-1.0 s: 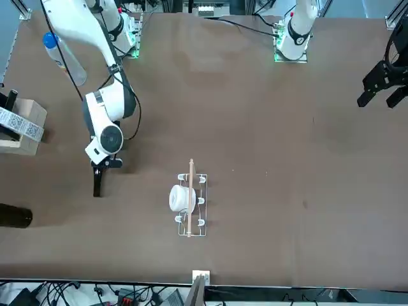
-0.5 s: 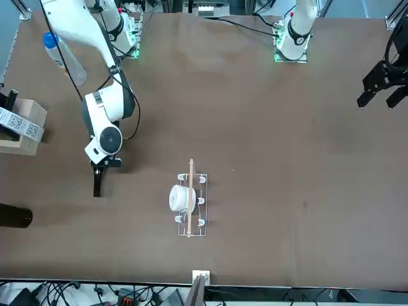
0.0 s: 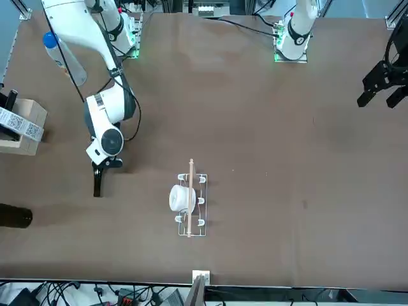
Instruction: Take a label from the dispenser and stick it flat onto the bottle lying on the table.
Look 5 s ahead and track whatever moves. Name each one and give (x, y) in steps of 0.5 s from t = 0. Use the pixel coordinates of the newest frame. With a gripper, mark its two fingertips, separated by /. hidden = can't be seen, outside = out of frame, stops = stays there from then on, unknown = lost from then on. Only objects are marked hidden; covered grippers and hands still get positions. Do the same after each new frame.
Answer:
left gripper: (100, 143)/(100, 139) (101, 143)/(101, 139) (102, 143)/(102, 140) (103, 144)/(103, 140) (103, 144)/(103, 140) (104, 145)/(104, 141) (104, 146)/(104, 142) (104, 148)/(104, 144) (104, 149)/(104, 144) (98, 143)/(98, 138) (84, 130)/(85, 124)

